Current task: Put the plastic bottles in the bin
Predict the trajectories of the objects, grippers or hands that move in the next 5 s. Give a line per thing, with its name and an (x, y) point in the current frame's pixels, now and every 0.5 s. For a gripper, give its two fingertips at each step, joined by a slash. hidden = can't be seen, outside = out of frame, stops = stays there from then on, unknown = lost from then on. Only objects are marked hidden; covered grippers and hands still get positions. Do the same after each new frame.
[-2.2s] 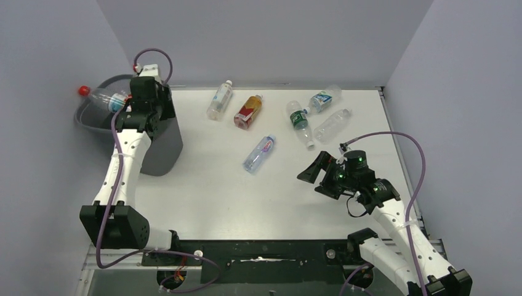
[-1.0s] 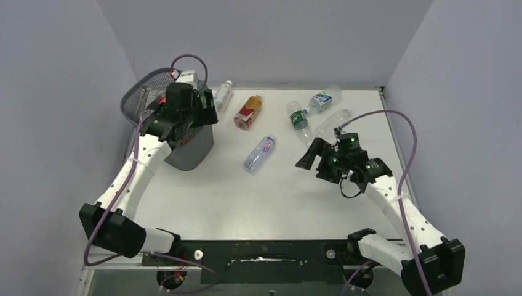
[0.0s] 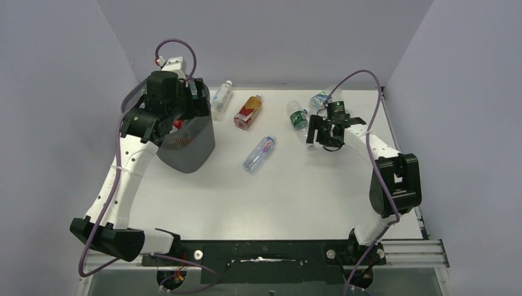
green-label bottle: (299, 123) (298, 123) (298, 123) (295, 120) (286, 103) (265, 111) (245, 118) (238, 122) (220, 106) (167, 78) (142, 91)
robot's left gripper: (184, 107)/(209, 104) (191, 110)/(215, 108) (192, 114)/(217, 112) (198, 116)/(222, 114) (212, 123)/(232, 119) (231, 124)/(246, 117) (233, 129)/(249, 121) (237, 124)/(245, 120) (218, 104)/(226, 100) (159, 75)/(169, 71) (127, 80)/(140, 75)
robot's right gripper: (308, 142)/(326, 145) (305, 146)/(320, 148) (302, 146)/(313, 146) (297, 148)/(305, 148) (291, 141)/(299, 140) (273, 152)/(280, 150) (255, 161)/(262, 158) (248, 166)/(256, 163) (241, 166)/(264, 158) (254, 164)/(278, 157) (258, 171)/(282, 164)

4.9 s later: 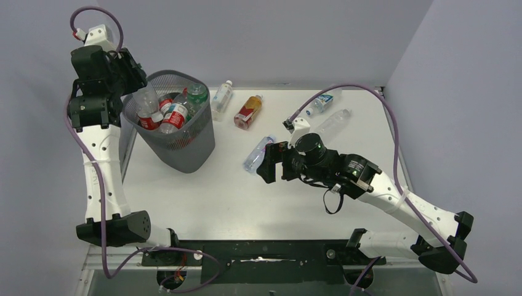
green-label bottle: (142, 88) (142, 109) (147, 118) (148, 118) hidden hidden (148, 118) stops
clear unlabelled bottle: (332, 125) (332, 125) (332, 125) (332, 125) (332, 125) hidden (332, 125) (332, 125) (333, 126) hidden (304, 145)
robot's left gripper: (130, 78)/(143, 73) (125, 97)/(138, 93) (127, 103)/(152, 96) (123, 94)/(150, 85) (167, 93)/(194, 89) (198, 112)/(223, 113) (208, 131)/(231, 133) (209, 138)/(232, 141) (209, 139)/(232, 143) (213, 145)/(235, 148) (231, 146)/(249, 145)
robot's right gripper: (258, 170)/(282, 163) (256, 172)/(281, 165) (257, 176)/(281, 169) (260, 173)/(284, 167) (283, 153)/(308, 156) (319, 135)/(341, 147) (317, 130)/(336, 142) (317, 127)/(334, 140) (321, 131)/(332, 139) (299, 161)/(313, 167) (292, 166)/(306, 171)

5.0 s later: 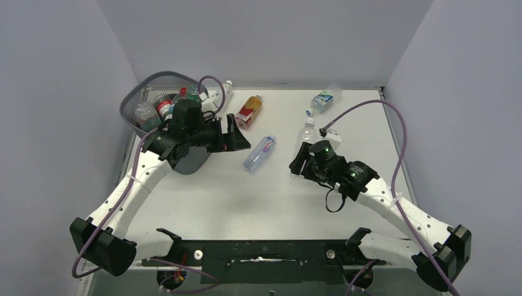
clear unlabelled bottle: (304, 145) (295, 142) (280, 138) (266, 140) (259, 142) (245, 123) (202, 84) (171, 79) (153, 87) (154, 103) (155, 108)
robot's left gripper: (232, 147)/(250, 145) (257, 146)/(272, 144) (253, 143)/(270, 140) (253, 140)/(270, 137) (254, 141)/(269, 138) (249, 126)/(261, 124) (193, 70)/(205, 66) (143, 58)/(157, 52) (135, 72)/(150, 66) (140, 88)/(155, 82) (146, 101)/(171, 94)
robot's right gripper: (292, 166)/(307, 171) (286, 166)/(300, 167) (276, 163)/(289, 160) (266, 167)/(279, 163) (257, 171)/(270, 166) (255, 169)/(277, 162) (266, 169)/(289, 163) (269, 172)/(292, 167) (264, 174)/(287, 169) (259, 175)/(282, 170) (258, 175)/(281, 170)

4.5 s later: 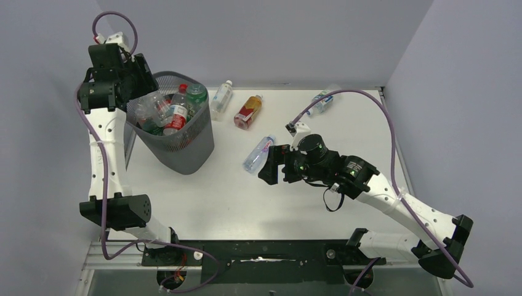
bottle with blue, green and white label: (323, 100) (323, 100) (323, 100) (323, 100) (323, 100) (323, 100) (323, 101) (323, 103) (323, 106) (319, 106) (305, 102)
robot's left gripper: (140, 89)/(156, 84) (146, 101)/(171, 94) (151, 82)/(177, 75) (206, 78)/(230, 77) (229, 126)/(252, 129) (227, 143)/(250, 148) (229, 144)/(251, 150) (229, 144)/(251, 150) (229, 145)/(251, 151) (228, 145)/(251, 152) (237, 140)/(258, 142)
robot's right gripper: (259, 175)/(282, 169) (258, 175)/(281, 170) (270, 156)/(294, 156) (307, 128)/(330, 137) (307, 119)/(328, 129) (303, 112)/(321, 124) (303, 104)/(316, 116) (305, 104)/(314, 113) (306, 111)/(311, 115) (308, 122)/(314, 126) (300, 125)/(307, 127)

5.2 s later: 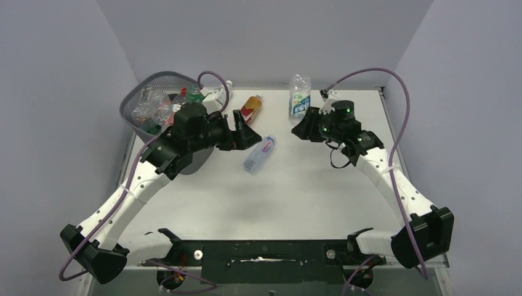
bottle with blue, green and white label: (299, 100) (273, 114) (258, 121) (253, 123) (245, 128) (240, 134) (245, 135) (250, 135) (256, 133) (256, 132) (233, 120)
robot's left gripper: (241, 137)/(261, 138) (246, 136)/(263, 133) (243, 132)/(259, 130) (239, 135)/(257, 132) (241, 131)/(259, 128) (245, 131)/(260, 128) (247, 128)/(262, 124) (258, 126)/(273, 122) (266, 125)/(282, 122) (263, 128)/(275, 126) (234, 105)/(247, 102)
robot's right gripper: (293, 131)/(300, 131) (274, 148)/(280, 146) (259, 162)/(265, 159) (258, 159)/(264, 156) (249, 164)/(254, 160) (243, 169)/(248, 165) (242, 169)/(247, 165) (246, 169)/(252, 165) (253, 169)/(258, 165) (246, 175)/(262, 163) (323, 150)/(336, 136)

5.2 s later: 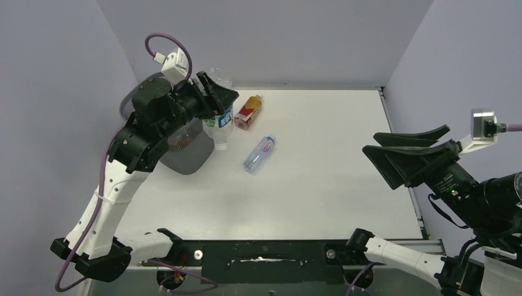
bottle with blue, green and white label: (219, 110) (183, 82) (155, 72) (157, 70) (160, 73) (163, 78) (166, 79) (170, 82) (172, 94) hidden (173, 97)
robot's left gripper: (222, 95)/(236, 92) (181, 66)/(197, 62) (142, 52)/(157, 44) (147, 57)/(160, 49) (153, 64)/(168, 57) (148, 64)/(166, 59) (142, 55)/(162, 51) (147, 61)/(167, 58) (143, 61)/(165, 57) (188, 69)/(210, 70) (241, 121)/(264, 127)
robot's right gripper: (362, 143)/(373, 131) (343, 148)/(360, 138) (311, 143)/(332, 132) (278, 146)/(300, 136) (275, 138)/(295, 132) (269, 143)/(288, 136) (266, 144)/(284, 138) (265, 147)/(283, 142) (266, 150)/(284, 146) (273, 148)/(295, 151) (284, 168)/(306, 175)

